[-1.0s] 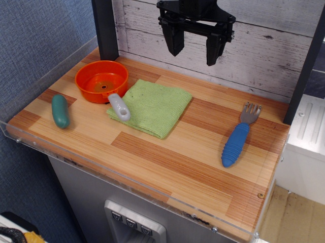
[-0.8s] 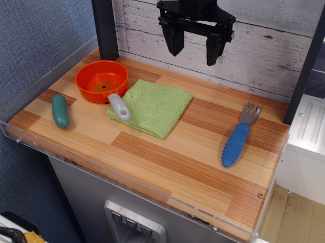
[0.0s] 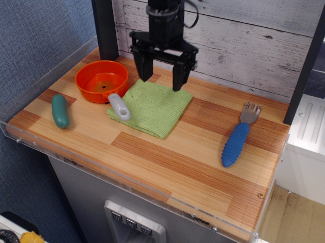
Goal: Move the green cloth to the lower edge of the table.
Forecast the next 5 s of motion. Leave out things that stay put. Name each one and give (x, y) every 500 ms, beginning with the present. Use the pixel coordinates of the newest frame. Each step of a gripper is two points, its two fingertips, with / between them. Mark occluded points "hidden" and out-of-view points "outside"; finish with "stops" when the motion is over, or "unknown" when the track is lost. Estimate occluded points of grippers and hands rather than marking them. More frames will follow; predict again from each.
green cloth: (151, 107) (151, 107) (151, 107) (152, 110) (154, 118) (160, 129) (164, 149) (159, 158) (155, 160) stops
black robot gripper: (144, 81)/(177, 91) (138, 89)/(167, 99) (137, 100)/(165, 109) (137, 107)/(163, 117) (140, 114)/(166, 125) (145, 124)/(172, 136) (149, 141)/(176, 156) (145, 146)/(173, 163) (141, 144)/(171, 161) (128, 123)/(161, 140) (116, 102)/(150, 119)

